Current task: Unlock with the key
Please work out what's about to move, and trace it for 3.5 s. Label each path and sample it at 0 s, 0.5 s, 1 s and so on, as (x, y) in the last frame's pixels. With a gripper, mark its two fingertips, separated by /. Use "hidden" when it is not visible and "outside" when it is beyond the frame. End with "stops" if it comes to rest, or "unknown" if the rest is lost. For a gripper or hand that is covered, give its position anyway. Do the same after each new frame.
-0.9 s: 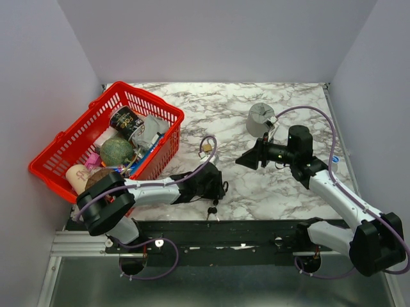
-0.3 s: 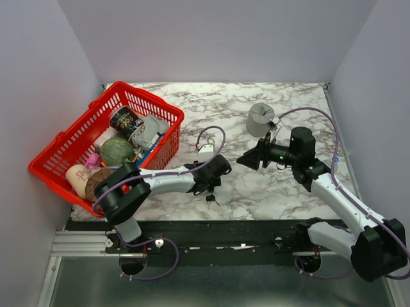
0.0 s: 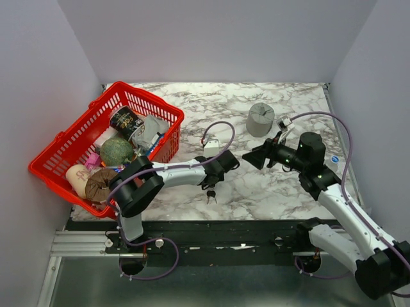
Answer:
bunch of black-headed keys: (211, 194) (212, 185) stops
robot's left gripper: (206, 175)/(216, 174) (206, 166)/(216, 165) (205, 165)/(216, 164) (203, 165)/(222, 164) (210, 137)/(233, 141) (168, 112)/(192, 113) (150, 127)/(175, 129) unknown
robot's right gripper: (243, 155)/(252, 150) (252, 153)/(265, 148) (253, 153)/(266, 148) (253, 153)/(268, 148) (256, 153)/(271, 149) (261, 145)/(279, 141) (265, 143)/(283, 138) unknown

